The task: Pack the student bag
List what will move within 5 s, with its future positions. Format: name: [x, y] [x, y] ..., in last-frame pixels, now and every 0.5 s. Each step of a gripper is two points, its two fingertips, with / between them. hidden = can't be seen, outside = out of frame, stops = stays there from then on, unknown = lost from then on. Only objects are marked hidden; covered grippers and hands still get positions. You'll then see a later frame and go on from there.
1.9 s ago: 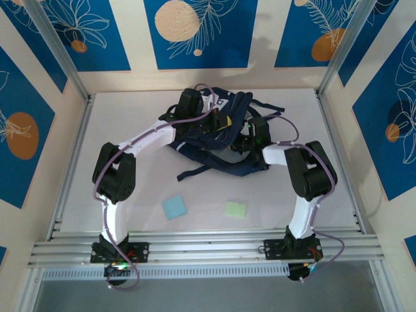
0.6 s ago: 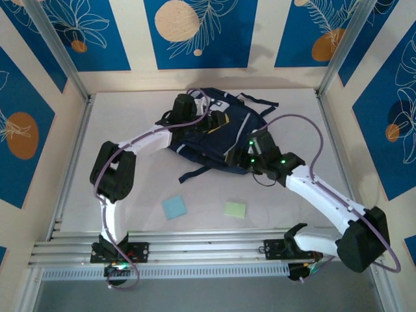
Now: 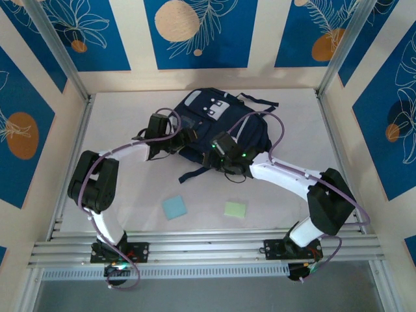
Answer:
navy blue backpack: [220, 131] [220, 131] [220, 131] [220, 132] [219, 133] [219, 133] [218, 133] [218, 133] [216, 133] [214, 130] [206, 131]
robot's left gripper: [185, 144]/[196, 137] [190, 143]/[194, 139] [193, 136]/[193, 136] [195, 138]/[195, 138] [196, 143]/[196, 143] [194, 142]/[194, 141] [191, 140]/[191, 140] [194, 140]/[194, 140] [189, 136]/[189, 136] [186, 130]/[186, 129] [179, 141]/[184, 132]
robot's right gripper: [209, 161]/[222, 164] [209, 161]/[222, 164] [207, 159]/[219, 162] [199, 153]/[213, 159] [201, 153]/[215, 158] [210, 156]/[212, 157] [208, 157]/[208, 157] [216, 157]/[216, 157] [228, 165]/[229, 165] [233, 164]/[233, 164] [204, 163]/[204, 163]

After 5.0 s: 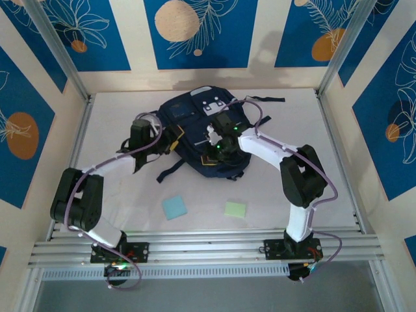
navy blue backpack: [206, 131] [205, 132] [204, 132] [208, 133] [211, 132] [212, 131] [213, 131] stops
robot's left gripper: [178, 141]/[184, 132] [193, 150]/[193, 149] [191, 149]/[192, 148] [186, 144]/[187, 143] [178, 126]/[184, 119] [163, 144]/[173, 135] [175, 155]/[175, 155] [176, 154]/[177, 154] [176, 153]/[176, 152] [173, 149]/[174, 149] [179, 149]/[179, 149]
robot's right gripper: [204, 163]/[205, 163] [196, 166]/[196, 166] [231, 160]/[231, 160] [239, 157]/[239, 157] [210, 170]/[210, 170] [192, 162]/[192, 162] [194, 166]/[194, 166] [231, 159]/[231, 159] [245, 143]/[245, 143] [238, 144]/[248, 141] [214, 146]/[230, 144]

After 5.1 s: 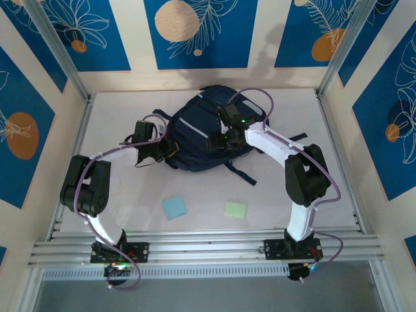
robot's left gripper: [179, 149]/[179, 149] [179, 149]/[179, 149] [180, 150]/[180, 150] [179, 150]/[179, 150] [177, 150]/[179, 149] [176, 145]/[184, 144] [199, 155]/[207, 158] [203, 159]/[210, 163] [203, 159]/[208, 161] [204, 158]/[207, 159] [203, 159]/[203, 159]
robot's right gripper: [212, 147]/[228, 146] [206, 152]/[222, 150] [214, 143]/[231, 141] [199, 160]/[216, 157] [213, 149]/[230, 150] [222, 141]/[232, 145] [222, 143]/[223, 143] stops

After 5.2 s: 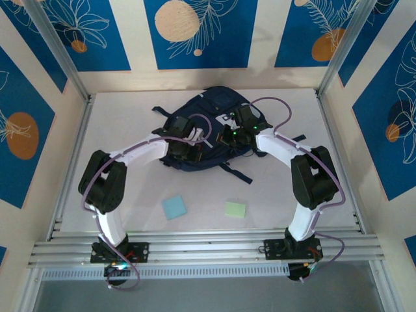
robot's left gripper: [197, 157]/[197, 157] [194, 153]/[194, 153] [216, 159]/[216, 159] [218, 157]/[218, 157] [215, 159]/[215, 159] [179, 154]/[179, 154] [176, 146]/[176, 146] [191, 154]/[192, 154] [175, 137]/[179, 139] [169, 141]/[190, 142] [171, 149]/[190, 148]
robot's right gripper: [220, 140]/[220, 140] [227, 139]/[227, 139] [234, 123]/[242, 127] [236, 143]/[242, 148] [228, 149]/[228, 149] [231, 147]/[232, 147] [234, 144]/[234, 144] [243, 133]/[244, 133] [237, 133]/[239, 132] [225, 154]/[248, 153] [219, 204]/[244, 204]

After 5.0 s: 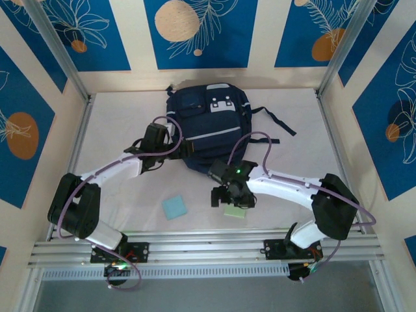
green sticky note pad: [235, 209] [237, 209] [238, 209] [242, 195] hidden hidden hidden hidden hidden hidden hidden
robot's left gripper: [171, 149]/[190, 147] [170, 152]/[190, 149] [171, 152]/[190, 149] [178, 148]/[197, 150] [207, 138]/[222, 149] [214, 144]/[218, 149] [214, 144]/[218, 147] [216, 147]/[216, 147] [217, 140]/[217, 140] [213, 135]/[220, 140] [210, 144]/[218, 151]
robot's right gripper: [219, 204]/[244, 204] [224, 208]/[247, 212] [230, 209]/[248, 212] [234, 196]/[248, 199] [258, 165]/[270, 170] [263, 165]/[273, 170] [265, 163]/[275, 169] [266, 163]/[275, 169] [263, 161]/[272, 166] [259, 156]/[267, 162] [259, 156]/[267, 161]

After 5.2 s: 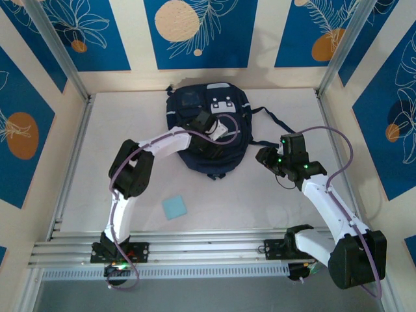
green sticky note pad: hidden hidden hidden [235, 135] [226, 138] [223, 140] [221, 141] [220, 140] [216, 136] [213, 134] hidden
robot's left gripper: [210, 144]/[218, 151] [214, 147]/[214, 148] [216, 133]/[216, 133] [215, 130]/[215, 130] [215, 128]/[215, 128] [215, 128]/[215, 128] [215, 128]/[215, 128] [215, 128]/[215, 128] [215, 127]/[216, 127] [215, 125]/[215, 125] [209, 128]/[215, 129]
robot's right gripper: [259, 156]/[267, 161] [260, 155]/[267, 160] [255, 150]/[262, 155] [230, 133]/[237, 137] [220, 133]/[233, 142] [222, 137]/[238, 145] [222, 135]/[235, 141] [217, 148]/[224, 151] [213, 135]/[220, 138] [210, 134]/[218, 137] [219, 140]/[237, 145]

